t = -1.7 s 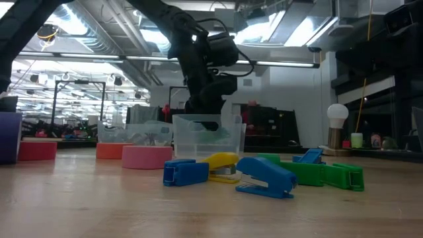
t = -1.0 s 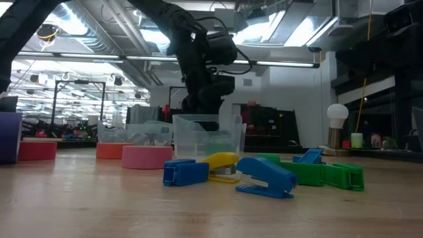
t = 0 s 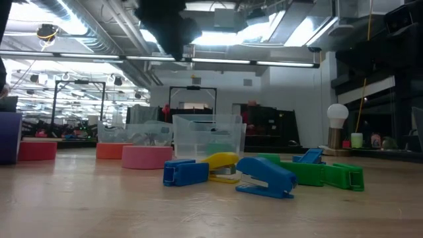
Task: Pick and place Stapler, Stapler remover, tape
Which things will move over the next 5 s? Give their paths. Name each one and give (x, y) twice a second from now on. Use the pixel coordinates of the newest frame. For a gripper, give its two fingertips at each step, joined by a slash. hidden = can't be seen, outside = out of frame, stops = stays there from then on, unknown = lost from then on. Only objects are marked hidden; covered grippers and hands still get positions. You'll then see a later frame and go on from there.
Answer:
pink tape roll: (147, 157) (147, 157) (147, 157) (147, 157) (147, 157) (147, 157) (147, 157) (148, 157) (148, 157) (136, 134) (144, 106)
robot's left gripper: (177, 59)/(168, 53) (146, 83)/(130, 79) (162, 80)/(146, 76) (159, 95)/(139, 92) (143, 148)/(123, 147) (148, 147)/(131, 147) (148, 133)/(133, 132) (141, 158)/(127, 159) (133, 167)/(128, 167) (108, 150)/(103, 150) (139, 113)/(136, 113)

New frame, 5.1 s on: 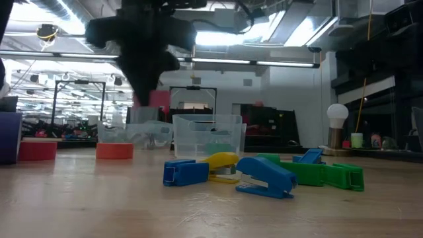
pink tape roll: (152, 99) (208, 50) (229, 63) (223, 104) (219, 130) (220, 134) (220, 136) stops
robot's left gripper: (148, 106)/(145, 105) (216, 51)/(216, 50) (236, 66)/(238, 65) (230, 111)/(231, 110) (224, 131)/(226, 131) (223, 132)/(226, 131) (221, 133)/(226, 131) (223, 123)/(227, 122) (209, 93)/(212, 90) (165, 56)/(163, 50) (152, 35)/(150, 28)

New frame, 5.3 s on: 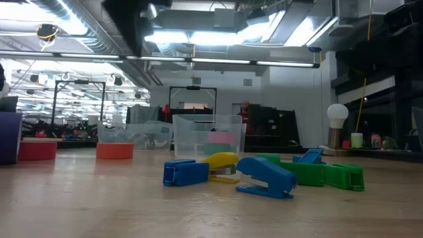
orange tape roll: (114, 151) (114, 151) (114, 151) (111, 151) (138, 122) (183, 77) (203, 51) (213, 43) (228, 40) (239, 69) (220, 111)
robot's left gripper: (138, 59)/(134, 54) (117, 127)/(114, 126) (118, 147)/(116, 148) (114, 160)/(113, 161) (143, 131)/(143, 130) (194, 74)/(195, 73) (215, 48)/(216, 47) (222, 43)/(223, 41) (243, 26)/(244, 24) (249, 74)/(251, 73) (224, 116)/(225, 115)

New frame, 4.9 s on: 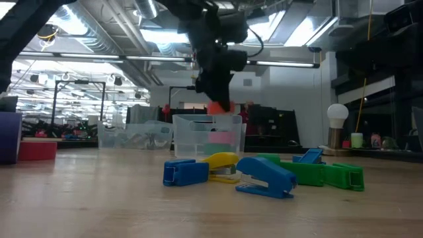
orange tape roll: (221, 108) (218, 123) (218, 126) (219, 124) (219, 123) (220, 122) (220, 126) stops
robot's left gripper: (226, 112)/(227, 111) (221, 132)/(222, 132) (221, 132)/(223, 131) (222, 132)/(222, 131) (223, 129)/(224, 129) (223, 127)/(224, 126) (224, 131)/(225, 131) (222, 131)/(225, 131) (223, 122)/(226, 122) (222, 91)/(224, 88) (200, 74)/(201, 71)

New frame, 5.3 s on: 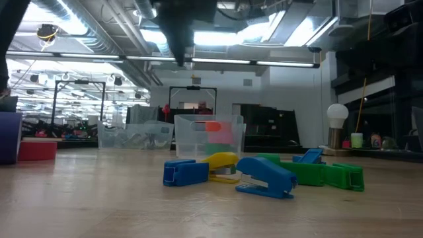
red tape roll: (35, 151) (35, 151) (35, 151) (35, 151) (35, 151) (35, 151) (36, 151) (41, 151) (69, 145) (131, 110) (182, 76)
robot's left gripper: (179, 66)/(177, 61) (107, 72)/(100, 66) (46, 118)/(43, 117) (40, 138)/(42, 139) (34, 145)/(37, 146) (41, 133)/(47, 133) (22, 147)/(27, 149) (40, 152)/(43, 153) (72, 147)/(73, 146) (147, 109)/(149, 107) (189, 73)/(191, 71)

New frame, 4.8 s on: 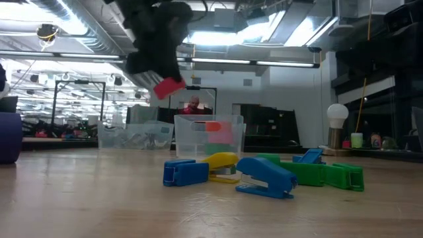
red tape roll: (169, 87) (201, 60) (219, 57) (229, 88) (224, 102) (222, 106) (223, 113) (222, 113) stops
robot's left gripper: (176, 85)/(178, 83) (208, 56)/(210, 54) (226, 52)/(227, 50) (239, 87)/(241, 85) (228, 101)/(230, 99) (226, 103)/(228, 102) (227, 115)/(229, 114) (225, 112)/(228, 111) (222, 113)/(225, 111) (224, 106)/(228, 104) (228, 75)/(231, 71)

